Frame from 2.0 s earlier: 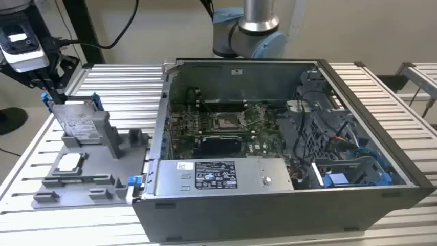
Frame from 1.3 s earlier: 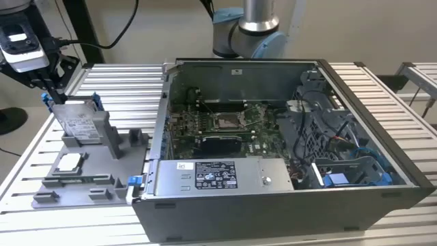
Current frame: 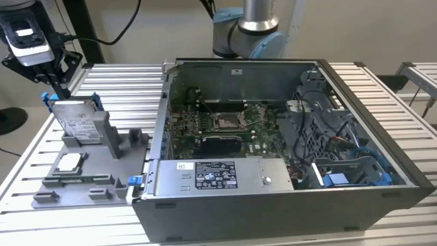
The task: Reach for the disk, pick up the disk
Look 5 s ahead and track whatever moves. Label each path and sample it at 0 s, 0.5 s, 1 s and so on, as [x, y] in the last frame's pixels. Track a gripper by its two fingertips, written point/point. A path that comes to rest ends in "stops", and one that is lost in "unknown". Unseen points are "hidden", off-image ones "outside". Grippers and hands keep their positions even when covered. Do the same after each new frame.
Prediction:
gripper: [68, 98]/[68, 98] [69, 93]/[69, 93] [65, 91]/[65, 91] [58, 92]/[58, 92] [54, 92]/[54, 92] stops

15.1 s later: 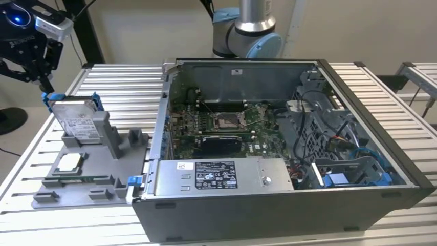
gripper: [50, 92]/[50, 92] [50, 92]/[50, 92] [50, 92]/[50, 92] [50, 92]/[50, 92] [50, 93]/[50, 93] [53, 93]/[53, 93] [54, 93]/[54, 93] [54, 93]/[54, 93] [56, 93]/[56, 93] [65, 76]/[40, 102] [65, 76]/[40, 102]

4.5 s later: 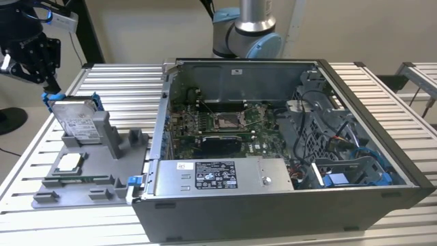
gripper: [65, 76]/[40, 102] [65, 76]/[40, 102] [65, 76]/[40, 102] [66, 76]/[41, 102] [66, 77]/[42, 103] [66, 77]/[42, 103] [66, 77]/[42, 103] [67, 79]/[44, 105] [69, 81]/[46, 107] [71, 84]/[48, 110] [72, 87]/[50, 113]

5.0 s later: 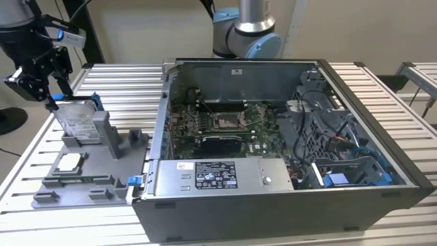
gripper: [72, 87]/[50, 113] [73, 89]/[52, 115] [74, 91]/[53, 117] [74, 91]/[53, 117] [74, 91]/[53, 117] [75, 93]/[54, 119] [76, 94]/[55, 120] [77, 96]/[57, 122] [78, 99]/[58, 125] [79, 101]/[60, 127] [79, 103]/[62, 129]

